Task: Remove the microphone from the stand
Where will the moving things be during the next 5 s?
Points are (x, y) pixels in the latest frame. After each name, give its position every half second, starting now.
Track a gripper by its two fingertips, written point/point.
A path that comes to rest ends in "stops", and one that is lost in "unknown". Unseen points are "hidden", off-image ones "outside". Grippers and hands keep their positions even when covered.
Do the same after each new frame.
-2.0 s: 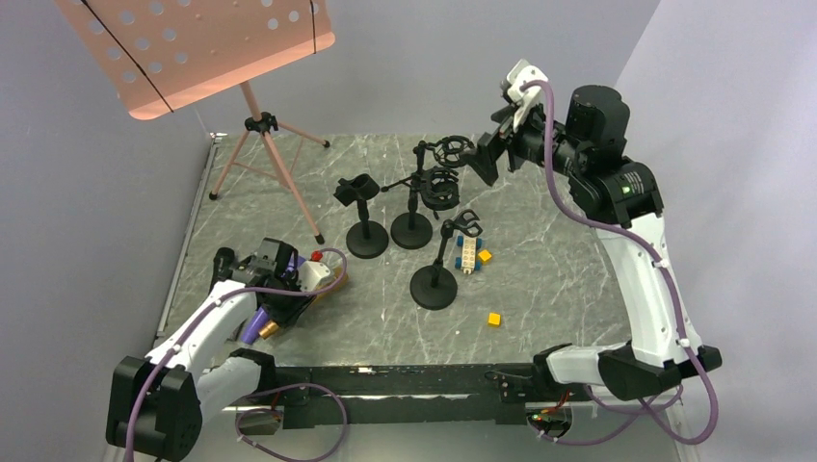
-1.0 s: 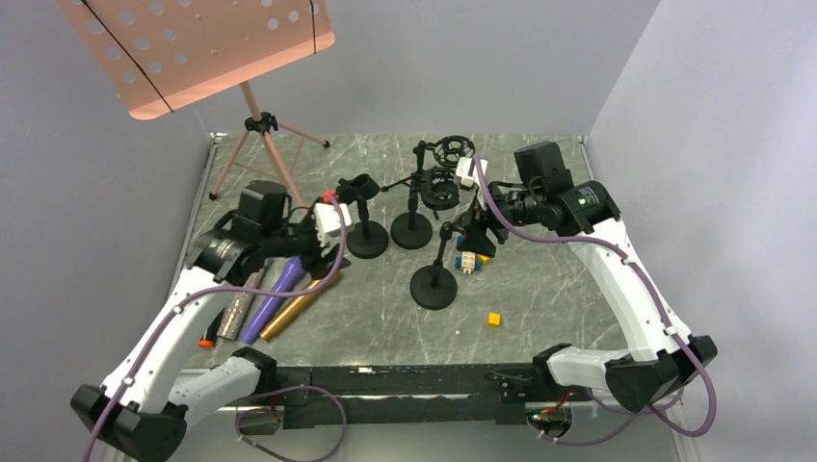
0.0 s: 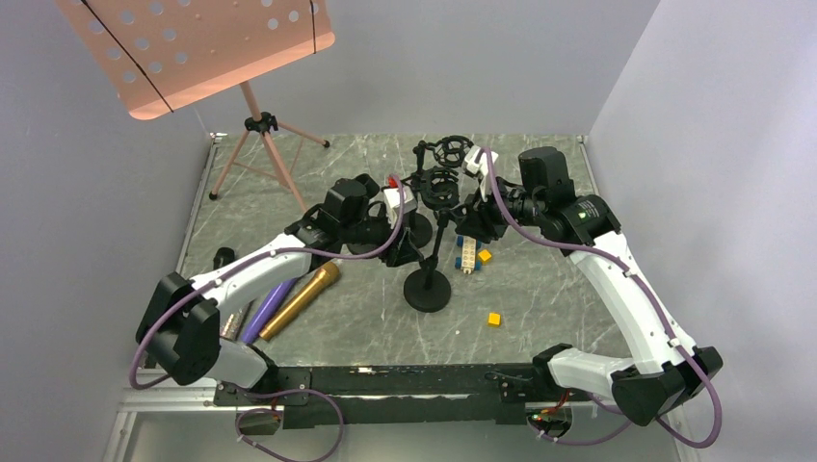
robot's left gripper: (416, 242)/(423, 257) (422, 257)/(425, 263) (427, 261)/(428, 264) (427, 263)/(429, 269) (426, 268)/(427, 271) (425, 267)/(425, 272) (426, 271)/(427, 274) (433, 275)/(437, 285) (412, 252)/(412, 279) (423, 246)/(419, 266) (430, 259)/(425, 271)
robot's right gripper: (457, 228)/(464, 218) (458, 227)/(465, 217) (460, 231)/(467, 221) (460, 230)/(467, 220) (461, 231)/(468, 221) (462, 236)/(469, 226) (466, 251)/(472, 239) (469, 267)/(473, 253) (457, 243)/(464, 232) (455, 236)/(463, 226) (453, 235)/(461, 226)

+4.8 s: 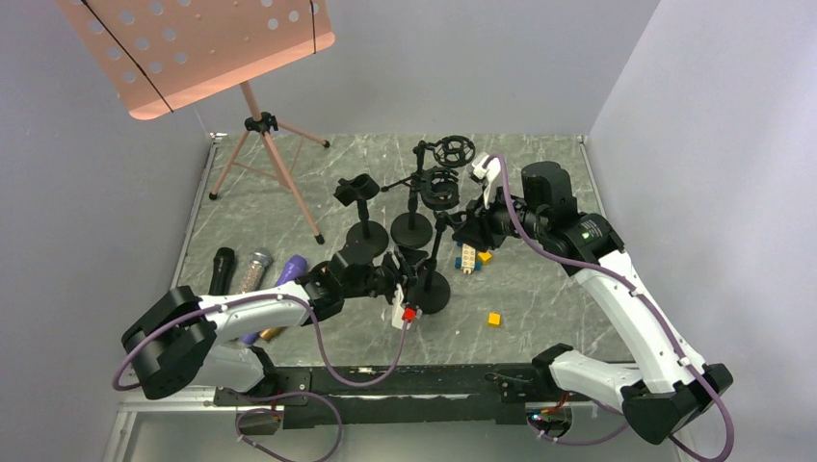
black round-base microphone stand with clip: (434, 265) (434, 265) (429, 274) (425, 280) (425, 278) (424, 275) (423, 273) (422, 272) (421, 274) (421, 274) (423, 281)
robot's left gripper: (428, 255)/(422, 270) (429, 262)/(427, 270) (422, 271)/(422, 280) (417, 273)/(419, 286) (418, 264)/(417, 285) (416, 268)/(415, 278) (414, 270)/(414, 270) (403, 258)/(405, 273) (412, 261)/(414, 271) (413, 268)/(413, 268) (409, 274)/(413, 277)
robot's right gripper: (454, 235)/(461, 226) (454, 234)/(461, 225) (457, 246)/(464, 236) (456, 251)/(463, 240) (456, 250)/(462, 240) (455, 248)/(461, 237) (456, 245)/(463, 234) (456, 248)/(462, 237) (453, 250)/(459, 239) (453, 251)/(459, 239) (450, 259)/(453, 246)

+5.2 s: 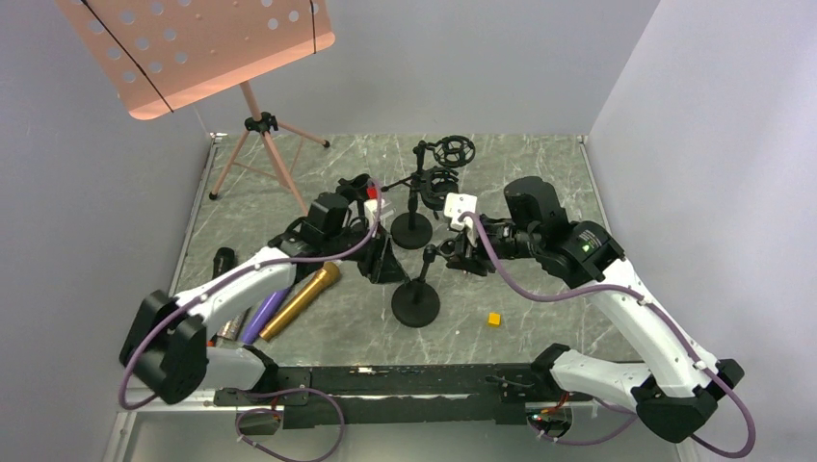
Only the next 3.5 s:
robot's left gripper: (400, 267)/(409, 279) (421, 222)/(422, 244) (407, 217)/(406, 242) (422, 225)/(417, 250) (428, 247)/(428, 248) (423, 265)/(423, 266) (418, 273)/(418, 274) (414, 246)/(411, 266)
robot's right gripper: (448, 262)/(450, 248) (441, 258)/(443, 244) (441, 257)/(444, 243) (441, 256)/(444, 242) (443, 257)/(446, 244) (440, 273)/(442, 261) (436, 280)/(437, 268) (449, 284)/(453, 244)

